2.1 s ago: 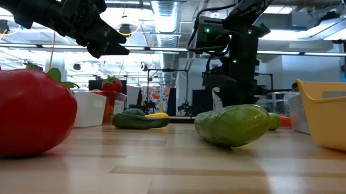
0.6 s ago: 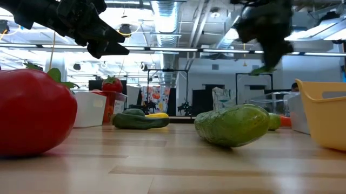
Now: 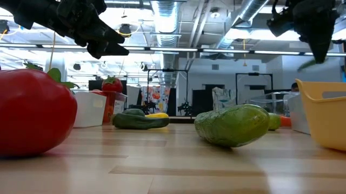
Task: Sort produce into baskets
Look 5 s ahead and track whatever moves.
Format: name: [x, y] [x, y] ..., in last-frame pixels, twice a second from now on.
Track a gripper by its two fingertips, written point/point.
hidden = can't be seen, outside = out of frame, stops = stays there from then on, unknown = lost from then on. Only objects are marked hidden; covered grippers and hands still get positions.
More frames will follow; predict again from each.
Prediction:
red chili pepper: hidden hidden hidden [262, 129] [267, 129] [293, 70] [336, 53] hidden hidden hidden hidden
robot's right gripper: [323, 61]/[323, 63] [281, 62]/[285, 67] [245, 106]/[251, 105] [253, 138]/[258, 135] [257, 130]/[258, 129] [283, 69]/[284, 70] [331, 57]/[330, 58] [318, 56]/[317, 61] [246, 48]/[242, 58] [254, 113]/[246, 117] [253, 144]/[246, 145]

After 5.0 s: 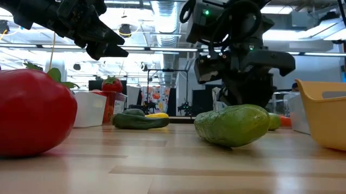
yellow chili pepper: hidden [240, 94] [311, 2] hidden hidden hidden hidden hidden hidden hidden hidden
yellow corn cob: [155, 117] [155, 117] [155, 117] [155, 117] [155, 117] [155, 117] [155, 117] [155, 117] [152, 117] [150, 117] [167, 98]
robot's left gripper: [128, 54]/[124, 43] [128, 54]/[124, 43] [128, 54]/[124, 43] [128, 54]/[124, 43] [133, 41]/[132, 28] [150, 39]/[153, 33] [163, 84]/[162, 86] [164, 103]/[158, 107] [163, 115]/[159, 120] [160, 123]/[157, 126] [177, 105]/[177, 106]
robot's right gripper: [253, 144]/[246, 145] [253, 96]/[252, 97] outside outside outside outside outside outside outside outside [297, 5]/[290, 12]

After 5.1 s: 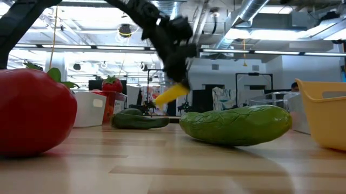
yellow corn cob: [172, 93] [214, 39] [231, 26] [244, 16] [245, 13] [246, 11] hidden hidden hidden hidden hidden
robot's left gripper: [188, 92]/[189, 91] [230, 26]/[231, 20] outside outside outside outside outside [173, 20]/[168, 6] [150, 51]/[149, 41] [146, 57]/[146, 48] [167, 33]/[165, 21]
robot's right gripper: outside/[281, 4] [278, 22]/[278, 26] [270, 38]/[271, 43] [251, 31]/[252, 37] [238, 15]/[240, 22] [238, 13]/[239, 18] [255, 1]/[253, 9] outside outside outside outside

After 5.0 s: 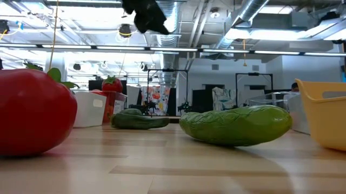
large green cucumber: [235, 126] [235, 126] [235, 126] [235, 126] [235, 126] [235, 126] [239, 128] [248, 100] [269, 47] [298, 4] [334, 18]
robot's left gripper: [167, 33]/[165, 21] outside [221, 38]/[210, 26] [221, 81]/[213, 81] [218, 83]/[206, 82] [220, 83]/[202, 82] [212, 135]/[188, 148] [212, 126]/[203, 130] [265, 49]/[261, 46] outside outside
robot's right gripper: outside outside outside outside outside/[311, 18] outside/[291, 27] [288, 11]/[287, 38] [282, 7]/[281, 34] outside/[280, 9] outside/[280, 8] outside/[279, 5]

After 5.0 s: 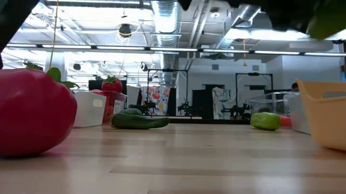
large green cucumber: [334, 18] [331, 51] hidden hidden hidden hidden hidden hidden hidden hidden hidden
robot's left gripper: outside outside [299, 23]/[311, 13] [200, 17]/[197, 5] [149, 28]/[148, 21] [118, 41]/[115, 35] [108, 49]/[103, 43] [107, 49]/[103, 42] stops
robot's right gripper: outside/[279, 5] outside/[272, 10] outside/[260, 20] [244, 8]/[242, 26] [224, 36]/[229, 47] [212, 41]/[219, 51] [210, 39]/[218, 51] [209, 34]/[218, 50] [210, 17]/[220, 36] [236, 62]/[255, 68] [251, 101]/[270, 98]

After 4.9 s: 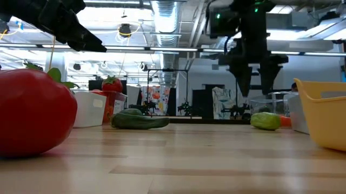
light green gourd: [265, 121] [264, 121] [263, 121] [256, 116] [238, 102] [241, 55] [315, 28] [344, 25] [344, 23] hidden hidden
robot's left gripper: [106, 51]/[101, 44] [105, 52]/[100, 46] [104, 53]/[99, 48] [104, 54]/[99, 48] [104, 54]/[99, 48] [104, 54]/[99, 48] [104, 54]/[99, 48] [104, 54]/[99, 48] [106, 50]/[102, 43] [112, 11]/outside [110, 13]/outside
robot's right gripper: [247, 96]/[266, 94] [262, 116]/[279, 107] [266, 129]/[282, 117] [267, 128]/[278, 120] [247, 107]/[254, 102] [246, 50]/[249, 57] outside outside outside outside outside

